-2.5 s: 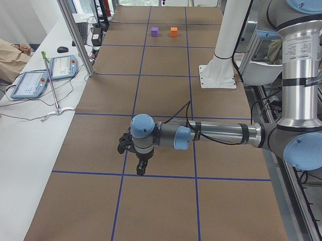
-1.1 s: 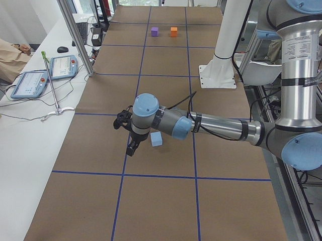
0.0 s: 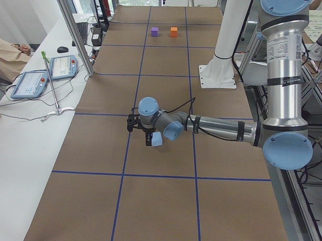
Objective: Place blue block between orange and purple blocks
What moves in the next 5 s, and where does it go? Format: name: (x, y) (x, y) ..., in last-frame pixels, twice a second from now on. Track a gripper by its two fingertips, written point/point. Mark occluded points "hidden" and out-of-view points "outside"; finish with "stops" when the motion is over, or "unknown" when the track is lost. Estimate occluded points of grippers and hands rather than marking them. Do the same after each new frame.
light blue block: (156, 139) (156, 139) (156, 139) (155, 135) (153, 126) (150, 117) (148, 90) (150, 75) (155, 74) stops
left black gripper: (148, 146)/(149, 140) (152, 145)/(152, 139) (155, 144)/(156, 138) (156, 140)/(156, 133) (153, 131)/(154, 125) (151, 121)/(151, 116) (147, 92)/(148, 88) (149, 77)/(150, 73) (153, 75)/(154, 72) (148, 76)/(148, 73) (132, 80)/(131, 77)
right black gripper: (164, 5)/(164, 4) (164, 5)/(164, 4) (164, 5)/(164, 4) (164, 5)/(164, 4) (164, 5)/(164, 4) (164, 5)/(164, 4) (164, 5)/(164, 4) (163, 5)/(163, 4) (162, 5)/(162, 4) (160, 6)/(160, 4) (156, 6)/(156, 4)

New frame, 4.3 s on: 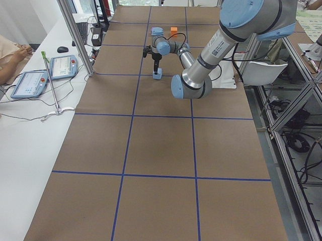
light blue block: (157, 74) (157, 74) (157, 74) (157, 74) (157, 74) (157, 74) (157, 74) (157, 73) (156, 72) (155, 56) (154, 36)
left black gripper: (155, 74)/(156, 71) (140, 78)/(139, 75) (124, 86)/(121, 83) (108, 110)/(105, 106) (113, 140)/(112, 135) (118, 169)/(120, 164) (122, 190)/(125, 185) (124, 191)/(128, 186) (127, 192)/(130, 187) stops
right black gripper: (162, 6)/(162, 4) (158, 6)/(158, 4) (154, 10)/(154, 8) (151, 27)/(151, 25) (153, 44)/(154, 42) (155, 61)/(156, 58) (157, 73)/(158, 69) (157, 74)/(158, 70) (157, 75)/(158, 71) (157, 59)/(157, 55) (155, 39)/(156, 35)

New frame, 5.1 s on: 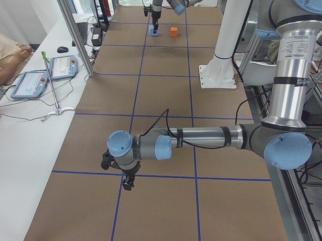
light blue block: (153, 31) (158, 26) (161, 24) (162, 25) (162, 26) (163, 28) (163, 30) stops
right black gripper: (155, 33)/(155, 30) (160, 29)/(160, 25) (162, 27)/(163, 24) (163, 28)/(163, 25) (163, 28)/(164, 25) (164, 30)/(164, 27) (165, 33)/(165, 29) (165, 35)/(165, 31) (165, 30)/(165, 28) (165, 18)/(165, 16) (166, 6)/(166, 4)

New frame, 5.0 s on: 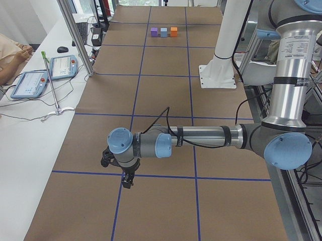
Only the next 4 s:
left black gripper: (127, 188)/(129, 183) (129, 188)/(132, 183) (132, 188)/(135, 183) (133, 188)/(136, 183) (133, 187)/(136, 182) stops

